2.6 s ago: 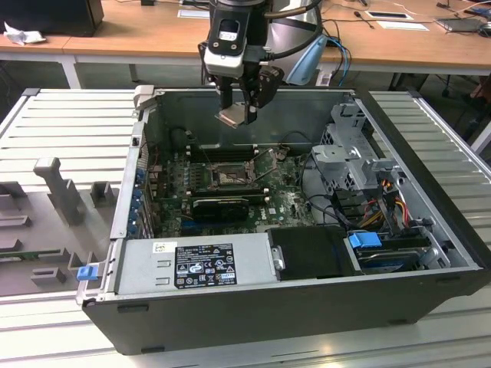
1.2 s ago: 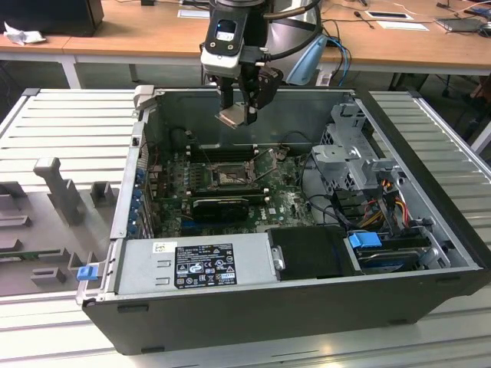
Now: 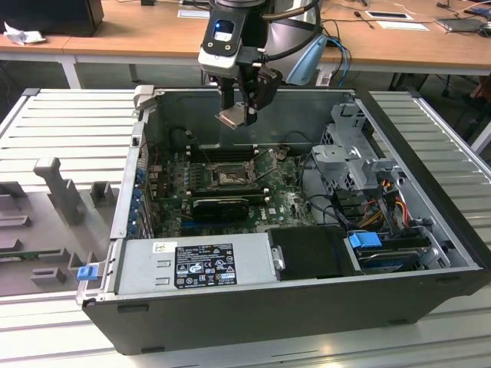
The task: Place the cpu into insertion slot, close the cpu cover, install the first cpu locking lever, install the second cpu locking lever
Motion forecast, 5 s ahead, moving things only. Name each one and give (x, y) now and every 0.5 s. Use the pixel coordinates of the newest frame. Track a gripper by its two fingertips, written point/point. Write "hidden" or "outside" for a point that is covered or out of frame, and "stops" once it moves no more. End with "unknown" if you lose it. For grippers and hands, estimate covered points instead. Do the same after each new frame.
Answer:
gripper: (249, 124)/(230, 112) (248, 124)/(230, 112) (248, 125)/(230, 112) (248, 125)/(231, 112) (248, 126)/(232, 112) (248, 127)/(234, 113) (247, 128)/(234, 113) (247, 129)/(234, 115) (247, 131)/(234, 116) stops

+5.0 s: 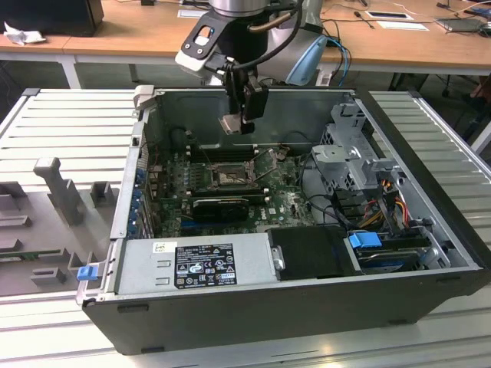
silver CPU chip: (234, 124) (234, 127) (234, 130) (234, 134) (234, 137) (234, 141) (234, 144) (234, 148) (234, 153) stops
gripper: (246, 134)/(237, 118) (245, 138)/(238, 122) (244, 142)/(238, 126) (244, 145)/(239, 129) (243, 149)/(240, 132) (242, 152)/(240, 135) (242, 155)/(239, 139) (242, 160)/(238, 144) (241, 163)/(238, 147) stops

